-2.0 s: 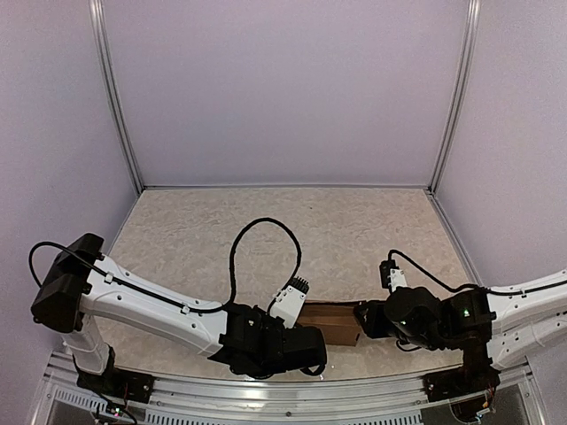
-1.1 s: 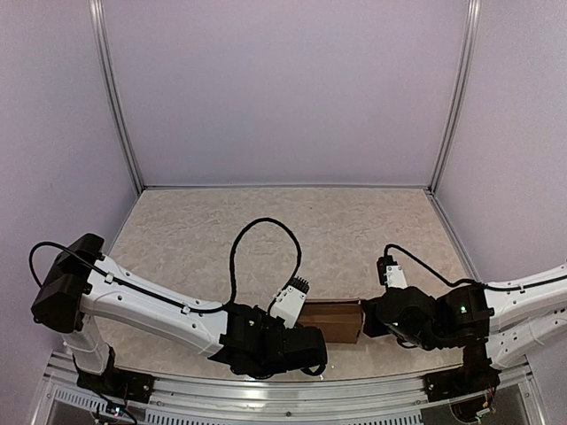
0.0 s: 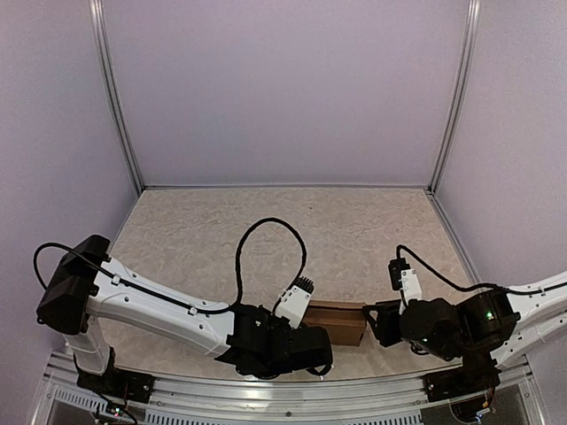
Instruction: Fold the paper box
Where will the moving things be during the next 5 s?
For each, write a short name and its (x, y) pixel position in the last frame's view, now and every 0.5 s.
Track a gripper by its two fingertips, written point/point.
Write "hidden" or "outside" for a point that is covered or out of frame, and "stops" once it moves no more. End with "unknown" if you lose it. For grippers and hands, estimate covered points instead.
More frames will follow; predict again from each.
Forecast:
robot's left gripper: (283, 314)/(283, 314) (285, 314)/(286, 314) (285, 314)/(285, 314) (279, 311)/(291, 317) (271, 325)/(299, 342) (273, 334)/(300, 353) (278, 310)/(281, 311) (298, 330)/(298, 330) (299, 337)/(299, 337) stops
robot's right gripper: (364, 309)/(375, 306) (361, 283)/(361, 283) (333, 280)/(333, 280) (328, 295)/(328, 295) (327, 299)/(327, 299) (326, 297)/(326, 297) (322, 296)/(322, 296) (319, 296)/(319, 296) (318, 299)/(318, 299) (347, 274)/(347, 274) (361, 309)/(361, 309)

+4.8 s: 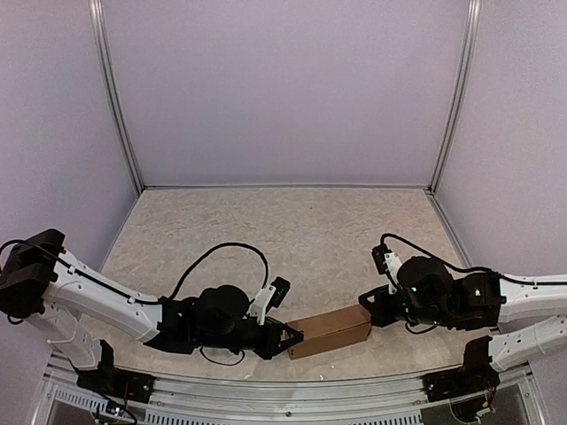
brown cardboard box: (328, 332) (328, 332) (328, 332) (329, 332) (329, 332) (329, 332) (324, 326) (310, 326) (295, 324) (286, 318) (284, 316)
robot's left gripper: (301, 338)/(301, 338) (301, 338)/(302, 338) (298, 333)/(298, 333) (278, 290)/(278, 290) (264, 269)/(264, 269) (291, 290)/(291, 290) (311, 304)/(311, 305) (306, 314)/(306, 314) (280, 314)/(280, 314) (282, 311)/(283, 311) (282, 309)/(282, 309)
robot's right gripper: (360, 299)/(360, 299) (362, 309)/(362, 309) (361, 298)/(361, 298) (354, 304)/(354, 304) (340, 350)/(340, 350) (360, 351)/(360, 351) (356, 328)/(356, 328) (335, 318)/(335, 318) (308, 318)/(308, 318) (290, 323)/(290, 323) (294, 314)/(294, 314)

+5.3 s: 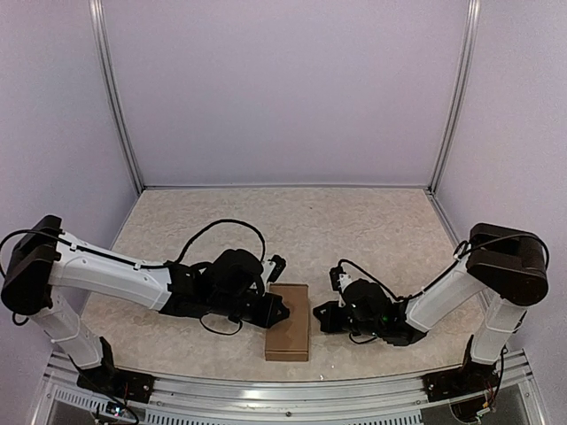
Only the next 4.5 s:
robot's left gripper: (288, 314)/(288, 314) (270, 296)/(270, 296) (251, 292)/(251, 292) (262, 310)/(262, 310) (267, 300)/(268, 300) (259, 295)/(269, 296) (229, 267)/(256, 270) (192, 221)/(232, 225) (146, 195)/(183, 196) (133, 226)/(167, 234)
robot's right gripper: (315, 311)/(315, 311) (346, 302)/(346, 302) (348, 302)/(348, 302) (315, 307)/(315, 307) (307, 299)/(307, 299) (310, 294)/(315, 293) (325, 273)/(360, 264) (365, 245)/(405, 239) (395, 214)/(436, 212) (420, 220)/(458, 218)

